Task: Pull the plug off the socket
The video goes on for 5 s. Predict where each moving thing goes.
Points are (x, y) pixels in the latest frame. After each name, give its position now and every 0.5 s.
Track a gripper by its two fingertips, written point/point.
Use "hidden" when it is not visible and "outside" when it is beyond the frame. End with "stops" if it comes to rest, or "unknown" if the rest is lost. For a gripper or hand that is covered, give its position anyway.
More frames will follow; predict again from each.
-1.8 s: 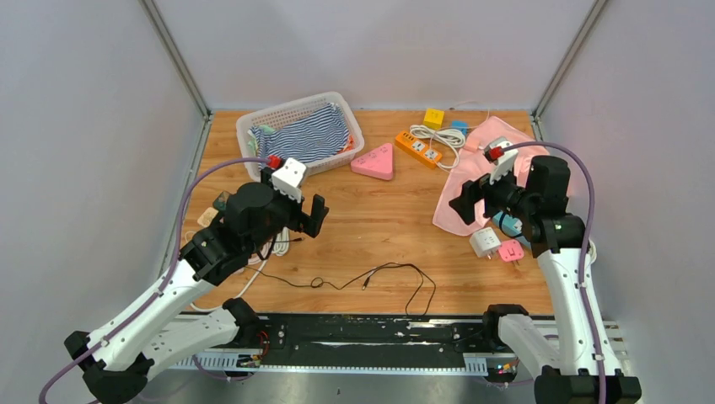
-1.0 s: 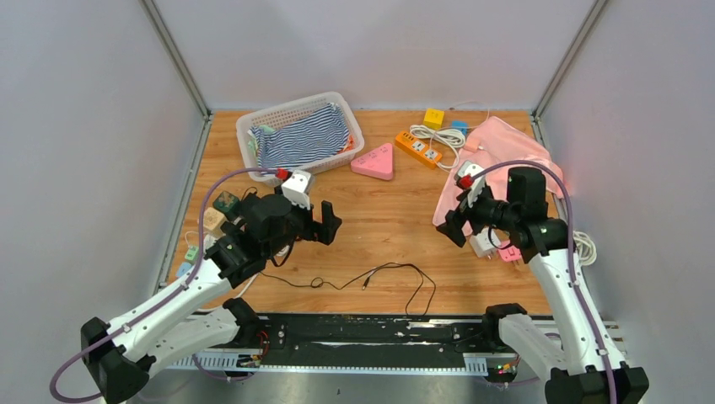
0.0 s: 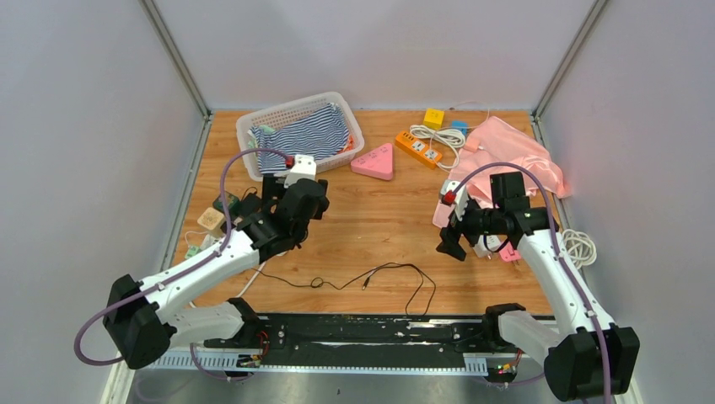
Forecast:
white power strip with green and blue plugs: (193, 256) (193, 256) (193, 256) (193, 256) (193, 256) hidden hidden hidden hidden hidden (258, 268)
bundled white power cord: (271, 246) (271, 246) (271, 246) (271, 246) (271, 246) (271, 246) (271, 246) (280, 248) (306, 256) (342, 254) (379, 241)
robot's left gripper: (273, 192)/(309, 195) (235, 198)/(271, 192) (216, 206)/(248, 192) (226, 201)/(256, 187) (271, 203)/(304, 198) (280, 218)/(312, 216) (280, 216)/(302, 218) (293, 217)/(298, 218) (326, 227)/(330, 228) (370, 220)/(374, 221) (411, 209)/(415, 210)
robot's right gripper: (437, 248)/(448, 219) (438, 250)/(448, 221) (438, 251)/(448, 222) (429, 262)/(434, 230) (426, 266)/(430, 233) (425, 265)/(430, 232) (426, 264)/(432, 231) (427, 263)/(433, 230) (428, 262)/(434, 229) (429, 260)/(436, 227) (446, 238)/(464, 210)

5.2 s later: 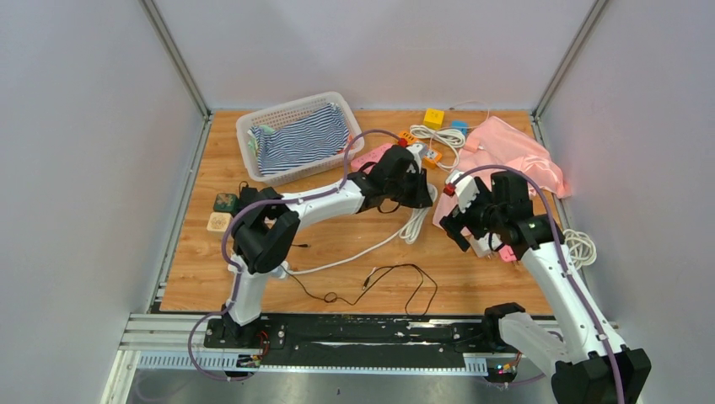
white power strip with green and blue plugs: (258, 268) (295, 265) (308, 260) stops
bundled white power cord: (397, 234) (427, 220) (433, 221) (437, 219) (440, 218) (444, 214) stops
thin black cable: (373, 285) (389, 282) (391, 281) (391, 281) (391, 281) (391, 281) (391, 281) (395, 280) (404, 270) (412, 264) (404, 248)
robot's left gripper: (429, 203)/(433, 204) (457, 186)/(461, 186) (471, 184)/(476, 184) (459, 189)/(469, 190) (424, 159)/(437, 165) (328, 186)/(355, 200) (286, 206)/(317, 220) (319, 222)/(343, 245) (354, 228)/(370, 256) (394, 233)/(404, 260) (408, 250)/(408, 250)
robot's right gripper: (448, 233)/(470, 206) (456, 225)/(481, 200) (459, 223)/(485, 198) (458, 224)/(484, 198) (445, 240)/(462, 210) (439, 272)/(435, 235) (428, 289)/(413, 263) (419, 279)/(419, 278) (417, 253)/(417, 252) (421, 242)/(420, 241) (422, 240)/(422, 237)

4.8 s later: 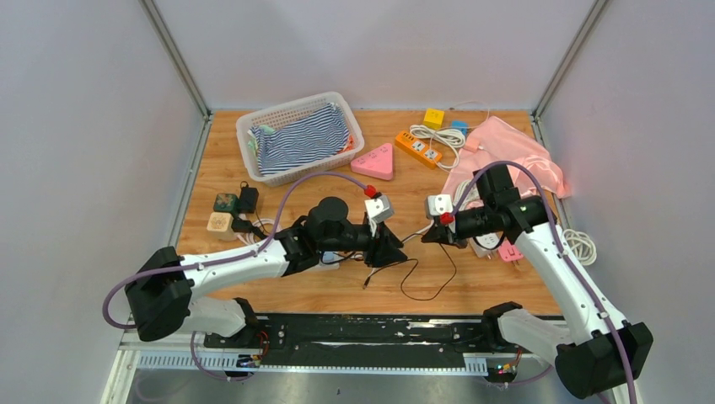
white power strip with green and blue plugs: (308, 260) (308, 260) (308, 260) (308, 260) (308, 260) (308, 260) (308, 260) (308, 260) (308, 260) (313, 259) (339, 260)
thin black cable: (414, 262) (393, 231) (345, 190) (296, 152) (270, 176) (257, 192) (260, 197) (264, 202) stops
robot's left gripper: (404, 248)/(408, 258) (396, 221)/(396, 221) (355, 147)/(356, 147) (291, 107)/(291, 107) (235, 153)/(235, 153) (214, 195)/(218, 169) (203, 189)/(216, 168) (227, 189)/(250, 181) (233, 194)/(256, 188) stops
robot's right gripper: (421, 240)/(421, 239) (429, 250)/(429, 216) (439, 242)/(445, 206) (439, 245)/(445, 211) (438, 248)/(443, 214) (430, 261)/(430, 227) (393, 276)/(382, 249) (369, 270)/(364, 251) (365, 269)/(362, 252) (365, 258)/(364, 256) (394, 267)/(394, 267)

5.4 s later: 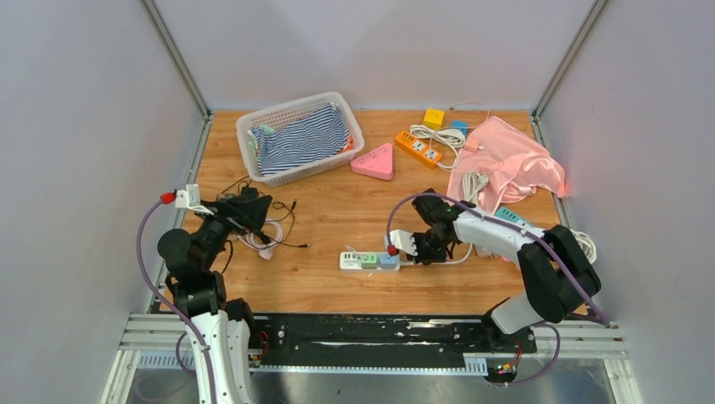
white power strip with green and blue plugs: (370, 261) (389, 257) (389, 257) (389, 257) (389, 257) (389, 257) (389, 256) (389, 257) (397, 258) (411, 262) (413, 268)
robot's left gripper: (247, 196)/(270, 195) (292, 206)/(310, 217) (328, 222)/(346, 238) (359, 245)/(365, 282) (370, 256)/(376, 293) (373, 252)/(381, 287) (373, 252)/(381, 287) (373, 252)/(381, 287) (373, 252)/(381, 287) (390, 250)/(400, 282) (397, 259)/(407, 290)
robot's right gripper: (425, 263)/(425, 262) (445, 264)/(445, 248) (425, 255)/(422, 224) (414, 265)/(410, 236) (407, 267)/(404, 238) (405, 267)/(401, 244) (406, 264)/(405, 247) (406, 262)/(405, 252) (413, 262)/(412, 253) (435, 269)/(432, 259) (435, 270)/(432, 261)

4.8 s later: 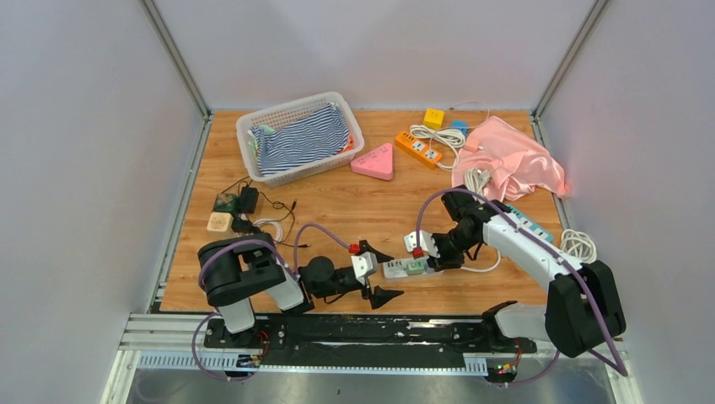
robot's left gripper: (395, 260)/(405, 291) (404, 260)/(415, 288) (415, 269)/(425, 299) (408, 264)/(421, 292) (410, 266)/(419, 286) (412, 270)/(420, 287) stops

